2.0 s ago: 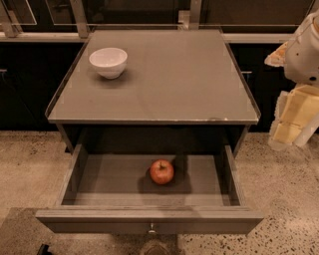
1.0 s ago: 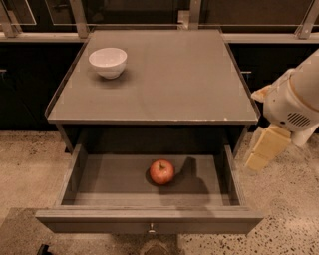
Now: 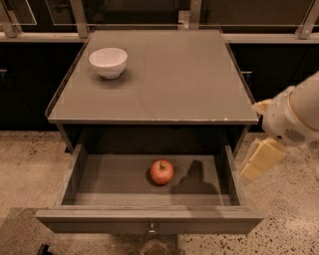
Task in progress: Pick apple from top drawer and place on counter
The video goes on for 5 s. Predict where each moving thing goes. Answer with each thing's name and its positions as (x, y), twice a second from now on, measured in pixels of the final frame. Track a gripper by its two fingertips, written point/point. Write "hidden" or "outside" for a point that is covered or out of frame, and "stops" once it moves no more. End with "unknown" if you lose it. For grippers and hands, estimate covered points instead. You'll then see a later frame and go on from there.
robot gripper: (242, 180)/(252, 108) (231, 186)/(247, 120) (221, 192)/(242, 133) (209, 196)/(234, 142) (195, 199)/(218, 144) (184, 200)/(206, 147) (177, 197)/(199, 146) (169, 194)/(192, 145) (163, 193)/(187, 145) (158, 192)/(183, 146) (153, 196)/(179, 150)

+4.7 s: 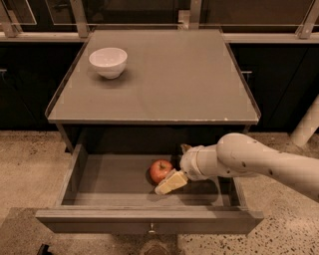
red apple: (162, 172) (162, 172) (162, 172) (162, 172) (160, 171) (163, 169) (165, 166) (181, 158) (195, 160) (191, 155) (173, 133)
robot gripper: (157, 192)/(181, 146) (151, 198)/(178, 152) (146, 198)/(172, 154) (143, 194)/(166, 155) (145, 188)/(162, 159) (149, 183)/(164, 157) (154, 178)/(166, 155) (169, 173)/(180, 146) (184, 178)/(192, 147) (180, 173)/(187, 141) (164, 153)/(167, 119)

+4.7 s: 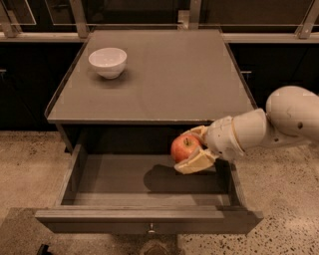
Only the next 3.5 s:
red apple: (186, 149) (166, 125) (156, 105) (154, 91) (157, 86) (157, 92) (158, 94) (159, 95)
robot gripper: (176, 168)/(182, 135) (158, 145)/(159, 110) (149, 125)/(150, 91) (147, 110)/(149, 78) (148, 102)/(154, 74) (148, 107)/(156, 80) (149, 111)/(158, 82) (150, 113)/(160, 83)

